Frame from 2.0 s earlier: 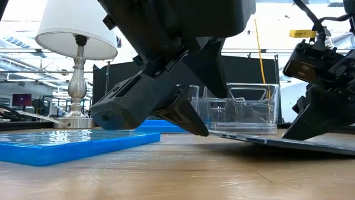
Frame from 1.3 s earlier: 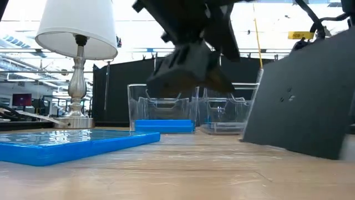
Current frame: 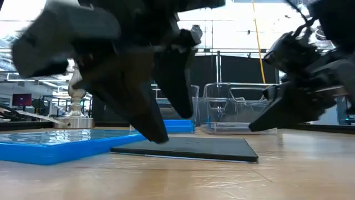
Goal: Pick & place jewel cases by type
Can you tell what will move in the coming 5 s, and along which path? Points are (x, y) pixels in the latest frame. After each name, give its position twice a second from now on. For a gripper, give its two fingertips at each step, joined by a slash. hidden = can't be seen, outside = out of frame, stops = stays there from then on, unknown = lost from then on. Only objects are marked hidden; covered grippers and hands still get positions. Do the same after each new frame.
black slim jewel case: (191, 147) (180, 149) (202, 162) (215, 166) (239, 169) (292, 171) (340, 171) (338, 171) (332, 171) (331, 171) (348, 176)
blue plastic disc case: (66, 141) (60, 140) (57, 140) stops
left gripper: (163, 141)/(187, 117) (164, 150)/(187, 124) (167, 146)/(191, 121) (129, 154)/(176, 123) (159, 168)/(202, 135) (251, 169)/(264, 137) (297, 167)/(292, 134) (290, 130)/(289, 107) (281, 90)/(285, 78) (230, 120)/(240, 99) (215, 127)/(226, 105)
right gripper: (253, 131)/(250, 127) (221, 137)/(217, 134) (231, 145)/(226, 142) (243, 147)/(238, 144) (272, 149)/(267, 146) outside outside outside outside (304, 140)/(297, 133) (345, 152)/(343, 147)

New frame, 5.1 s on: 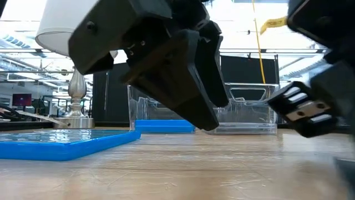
black slim jewel case: (353, 178) (353, 187) (353, 190) (353, 190) (353, 190) (353, 190) (349, 186) hidden hidden hidden (250, 9)
left gripper: (212, 128)/(224, 106) (205, 131)/(219, 108) (182, 138)/(205, 113) (149, 148)/(184, 121) (116, 157)/(164, 128) (148, 151)/(176, 126) (156, 149)/(181, 125) (155, 124)/(178, 106) (148, 84)/(170, 73) outside outside

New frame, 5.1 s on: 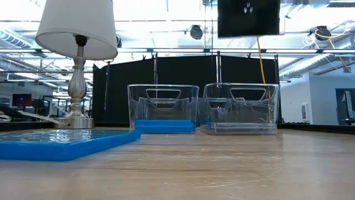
black slim jewel case: (250, 9) (239, 47) (232, 73) (231, 81) (232, 91) (236, 102) (239, 114) (236, 124) stops
right gripper: outside outside (217, 58)/(219, 56) (214, 68)/(216, 69) (211, 79)/(214, 82) (217, 94)/(219, 99) (217, 104)/(221, 116) (205, 81)/(209, 90) (196, 42)/(202, 40) (199, 14)/(202, 12) (165, 66)/(165, 63)

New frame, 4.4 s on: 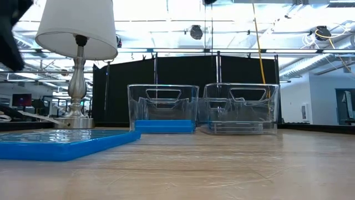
blue plastic disc case: (57, 140) (57, 140) (57, 140) (63, 139) (63, 139) (45, 120) (29, 93) (44, 51) (98, 3) (125, 8) (151, 13)
left gripper: (0, 72)/(19, 69) outside outside (0, 131)/(18, 117) (3, 125)/(26, 118) (10, 126)/(36, 112) outside outside outside outside (151, 22)/(155, 0)
right gripper: (206, 3)/(210, 2) (172, 55)/(173, 53) (144, 100)/(141, 97) (145, 127)/(142, 124) (149, 130)/(146, 127) (131, 139)/(129, 132) (127, 120)/(124, 114) (126, 104)/(124, 101) outside outside (209, 22)/(210, 0)

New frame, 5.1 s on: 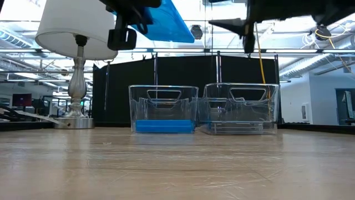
blue plastic disc case: (156, 14) (169, 9) (179, 5) (180, 4) (176, 15) (175, 29) (166, 67) (161, 87) (158, 101) (163, 118) (163, 118)
left gripper: (151, 22)/(155, 0) (161, 10)/(163, 0) (170, 1)/(170, 0) (170, 3)/(170, 0) outside outside outside outside outside outside outside
right gripper: (209, 22)/(210, 0) (204, 21)/(207, 1) (201, 19)/(204, 2) (202, 12)/(206, 4) (208, 11)/(209, 7) (202, 13)/(203, 10) (179, 45)/(181, 42) (174, 66)/(180, 68) (173, 82)/(184, 90) (180, 69)/(191, 76) outside

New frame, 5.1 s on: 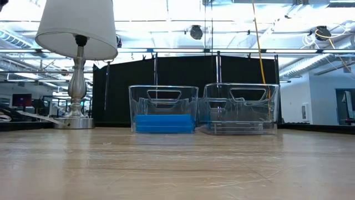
left gripper: outside outside (38, 6)/(64, 1) (41, 20)/(51, 11) (53, 35)/(51, 34) stops
right gripper: outside outside (267, 26)/(268, 24) (275, 37)/(277, 35) (276, 42)/(277, 39) (277, 38)/(278, 36) stops

